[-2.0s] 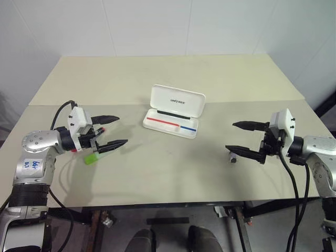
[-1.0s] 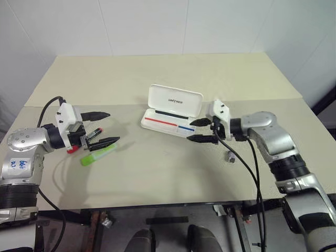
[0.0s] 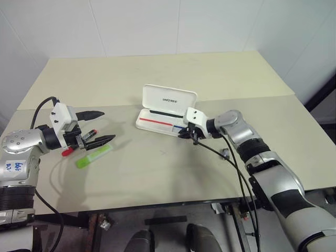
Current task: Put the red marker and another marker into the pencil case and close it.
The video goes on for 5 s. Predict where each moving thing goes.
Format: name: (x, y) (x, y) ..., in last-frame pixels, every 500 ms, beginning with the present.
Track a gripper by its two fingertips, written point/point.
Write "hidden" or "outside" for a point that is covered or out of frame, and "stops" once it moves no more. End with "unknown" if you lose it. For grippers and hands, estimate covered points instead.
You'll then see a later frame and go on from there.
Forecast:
white pencil case: (166, 111) (167, 115) (168, 132) (170, 138) stops
red and black marker: (79, 143) (79, 143) (79, 143) (79, 143) (79, 143) (79, 143) (79, 143) (79, 143) (77, 142) (79, 134) (106, 133)
left gripper: (104, 113)/(116, 135) (105, 110)/(116, 133) (110, 115)/(120, 138) (115, 127)/(123, 151) (116, 129)/(122, 153) (103, 128)/(111, 152) (68, 129)/(82, 147) (66, 135)/(79, 146) (72, 141)/(78, 146) (76, 134)/(80, 138) (103, 133)/(106, 138)
right gripper: (178, 132)/(177, 137) (183, 136)/(182, 140) (189, 152)/(188, 156) (192, 158)/(191, 162) (186, 156)/(187, 161) (187, 139)/(189, 155) (187, 119)/(189, 148) (184, 116)/(184, 146) (186, 115)/(185, 145) (189, 115)/(188, 144) (203, 117)/(200, 143)

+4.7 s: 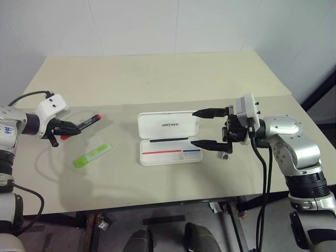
red and black marker: (81, 127) (123, 137) (156, 143) (164, 144) (173, 145) (172, 145) (170, 144) stops
green highlighter: (93, 156) (96, 155) (98, 154) (99, 153) (101, 152) (99, 153) (96, 154) (96, 154) (95, 154) (108, 152) (141, 145)
left gripper: (78, 127)/(81, 132) (119, 136)/(122, 142) (152, 141)/(154, 147) (163, 138)/(165, 147) (173, 136)/(176, 147) (154, 136)/(155, 153) (112, 140)/(115, 161) (85, 145)/(91, 165) (89, 148)/(94, 163) (103, 148)/(106, 158) (135, 142)/(136, 153)
right gripper: (192, 114)/(191, 142) (210, 119)/(206, 144) (221, 122)/(215, 146) (220, 120)/(212, 145) (219, 118)/(210, 144) (213, 115)/(205, 141) (200, 110)/(195, 138) (189, 108)/(186, 138) (190, 109)/(186, 139) (196, 109)/(190, 138) (208, 110)/(201, 135)

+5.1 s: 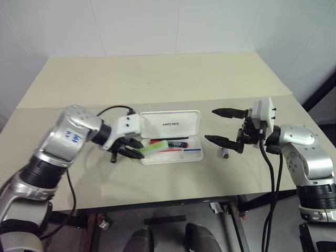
green highlighter: (149, 150) (157, 153) (163, 154) (163, 153) (162, 153) (161, 153) (158, 153) stops
small gray eraser: (225, 153) (225, 153) (226, 153) (226, 153) (227, 153) (225, 152) (219, 149) (208, 145) (195, 145) (191, 150) (190, 153)
left gripper: (143, 146)/(145, 157) (153, 149)/(152, 160) (161, 147)/(161, 163) (161, 138)/(160, 162) (148, 129)/(144, 155) (139, 128)/(135, 155) (135, 129)/(132, 157) (133, 130)/(131, 157) stops
right gripper: (212, 111)/(204, 136) (217, 113)/(207, 137) (220, 114)/(209, 138) (223, 124)/(211, 144) (229, 143)/(213, 153) (230, 149)/(217, 154) (225, 150)/(216, 153) (213, 144)/(208, 149) (199, 141)/(197, 148) (194, 146)/(194, 155) (191, 138)/(193, 156)

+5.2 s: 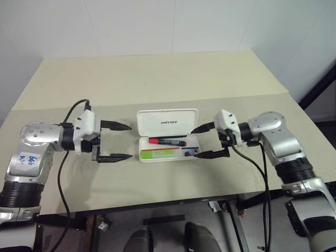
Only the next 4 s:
white pencil case: (169, 135) (168, 135) (168, 135) (170, 135) (171, 138) (172, 147) stops
left gripper: (132, 129)/(133, 156) (120, 123)/(123, 143) (120, 123)/(121, 128) (131, 118)/(131, 120) (141, 122)/(141, 124) (152, 134)/(152, 136) (160, 153)/(160, 155) (156, 150)/(157, 155) (135, 129)/(139, 145)
right gripper: (191, 132)/(194, 155) (201, 107)/(200, 136) (198, 112)/(197, 141) (200, 115)/(199, 141) (201, 118)/(200, 143) (205, 120)/(203, 143) (208, 121)/(205, 144) (206, 123)/(203, 146) (205, 123)/(202, 146)

